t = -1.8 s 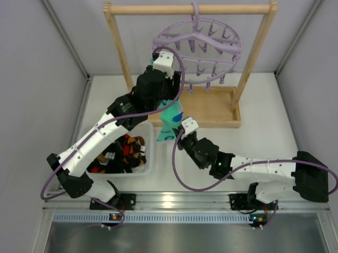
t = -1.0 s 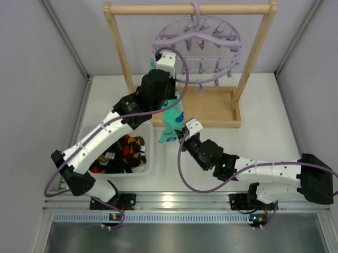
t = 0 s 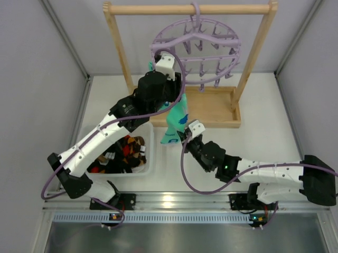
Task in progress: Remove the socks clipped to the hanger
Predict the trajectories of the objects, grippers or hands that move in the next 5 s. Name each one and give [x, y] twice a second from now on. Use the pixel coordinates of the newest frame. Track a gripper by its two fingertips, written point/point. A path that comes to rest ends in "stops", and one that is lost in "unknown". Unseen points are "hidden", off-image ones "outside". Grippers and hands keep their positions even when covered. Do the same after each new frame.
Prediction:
mint green patterned sock: [176, 119] [174, 118] [174, 119] [173, 121] [180, 139] [179, 137] [124, 135] [113, 143] [120, 141] [132, 143] [136, 141]
robot's left gripper: [173, 84]/[182, 86] [170, 85]/[182, 88] [173, 86]/[185, 88] [175, 84]/[181, 85] [176, 84]/[184, 86] [142, 91]/[165, 92] [85, 95]/[110, 86] [72, 104]/[97, 95] [82, 109]/[106, 102] [101, 118]/[124, 118] [116, 126]/[137, 129]
robot's right gripper: [178, 130]/[178, 130] [176, 129]/[176, 129] [175, 129]/[176, 129] [175, 130]/[175, 130] [184, 139]/[184, 139] [184, 138]/[184, 137] [130, 130]/[131, 129] [119, 155]/[120, 155] [120, 156]/[129, 145] [150, 137]/[163, 125] [167, 125]/[181, 115]

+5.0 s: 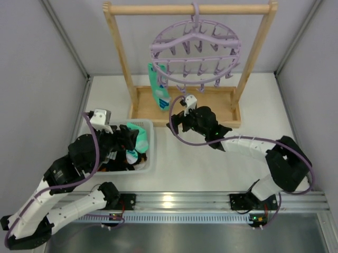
mint green patterned sock: [159, 87] [159, 87] [159, 89] [168, 102] [185, 122] [194, 127] [197, 129] [198, 131] [200, 132] [199, 133] [199, 135]
round lilac clip hanger: [195, 52] [196, 51] [196, 52] [193, 53] [196, 52] [191, 53] [192, 53] [193, 52] [199, 50] [203, 49] [203, 49]
robot's left gripper: [117, 126]/[138, 130] [117, 133]/[137, 138] [118, 135]/[138, 139] [121, 135]/[140, 139] [141, 107]/[160, 110] [179, 92]/[197, 94] [192, 91]/[209, 94] [196, 89]/[212, 93] [199, 86]/[213, 90] [202, 84]/[211, 87] [204, 84]/[209, 86]
robot's right gripper: [167, 124]/[181, 114] [159, 106]/[171, 98] [161, 103]/[162, 103] [176, 110]/[176, 110] [191, 135]/[191, 134] [196, 143]/[196, 142] [196, 145]/[196, 145] [196, 146]/[196, 145] [196, 149]/[196, 148] [195, 151]/[195, 150] [195, 153]/[195, 153]

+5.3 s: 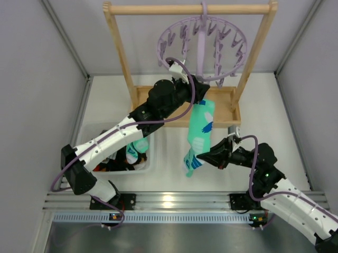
mint green patterned sock: [200, 137] [204, 136] [202, 132] [196, 135] [195, 147] [174, 144] [136, 145] [111, 154] stops
robot's left gripper: [202, 84]/[208, 85] [198, 84]/[211, 88] [175, 94]/[193, 99] [153, 101]/[172, 104] [149, 104]/[168, 108] [121, 108]/[144, 107] [79, 111]/[103, 106] [74, 115]/[98, 109] [75, 119]/[99, 113] [79, 123]/[102, 117] [72, 127]/[95, 119]
robot's right gripper: [197, 155]/[197, 154] [199, 154]/[199, 154] [198, 148]/[198, 148] [194, 146]/[194, 146] [196, 151]/[196, 151] [181, 142]/[182, 142] [137, 136]/[137, 135] [110, 150]/[110, 150] [122, 159]/[123, 158] [118, 163]/[125, 156] [115, 152]/[124, 141]

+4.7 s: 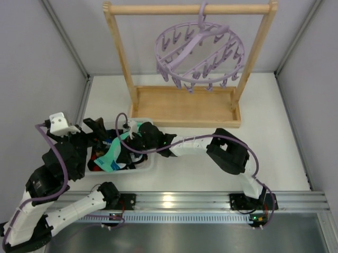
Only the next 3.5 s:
robot's left gripper: [78, 125]/[100, 118] [73, 126]/[95, 118] [89, 117]/[113, 113] [95, 123]/[115, 119] [95, 126]/[117, 124] [102, 130]/[122, 128] [100, 131]/[120, 128] [99, 131]/[119, 128]
robot's right gripper: [117, 162]/[124, 153] [119, 147]/[127, 135] [149, 139]/[161, 126] [214, 123]/[234, 120] [242, 128]/[266, 129] [244, 129]/[268, 129] [243, 132]/[267, 132] [244, 132]/[268, 133]

